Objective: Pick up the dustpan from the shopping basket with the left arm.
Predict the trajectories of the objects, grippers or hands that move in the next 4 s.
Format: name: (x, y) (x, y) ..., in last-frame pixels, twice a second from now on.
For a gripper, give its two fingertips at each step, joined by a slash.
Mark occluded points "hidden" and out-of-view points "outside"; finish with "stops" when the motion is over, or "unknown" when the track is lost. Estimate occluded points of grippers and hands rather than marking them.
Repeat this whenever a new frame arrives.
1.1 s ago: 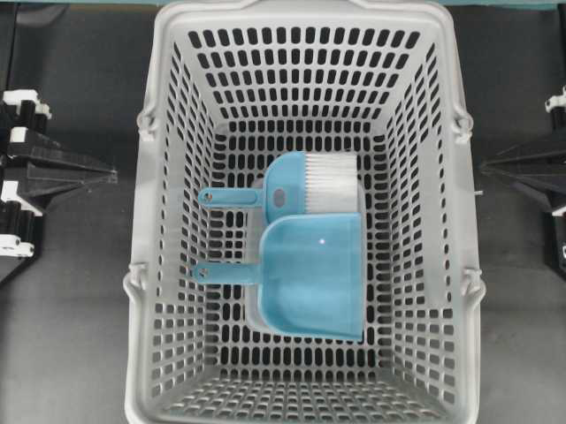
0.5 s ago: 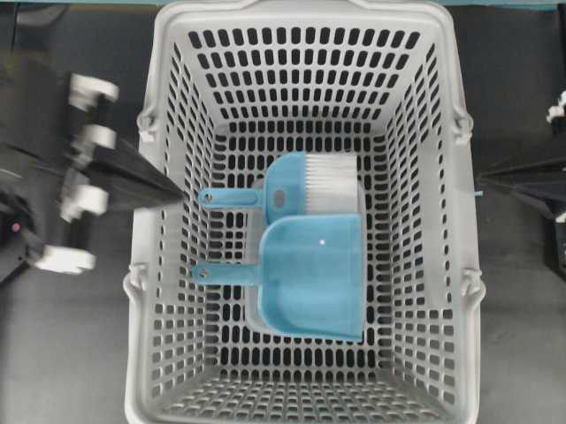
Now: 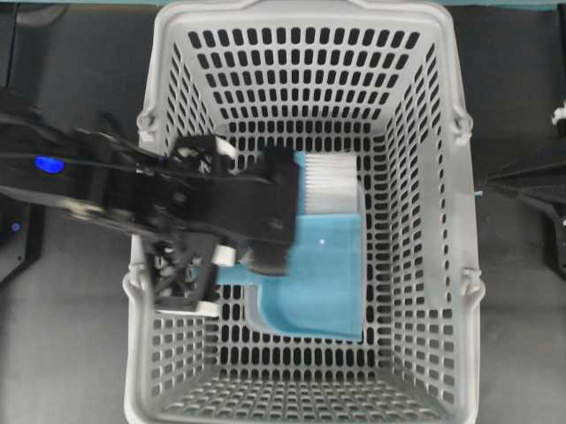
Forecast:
blue plastic dustpan: (294, 276) (294, 276) (294, 277) (294, 277) (298, 252) (302, 228) (308, 215) (313, 220) (312, 222)
robot's left gripper: (241, 245)/(240, 252) (240, 234)/(237, 301) (246, 246)/(244, 308) (249, 262)/(248, 287) (252, 229)/(251, 258) (232, 206)/(231, 237) (249, 211)/(248, 242) (251, 213)/(250, 244) (248, 216)/(247, 247)
robot's right gripper: (506, 189)/(505, 175) (509, 202)/(507, 189) (508, 203)/(507, 190) (506, 206)/(504, 192) (506, 207)/(504, 194) (507, 207)/(505, 194) (515, 204)/(512, 191) stops

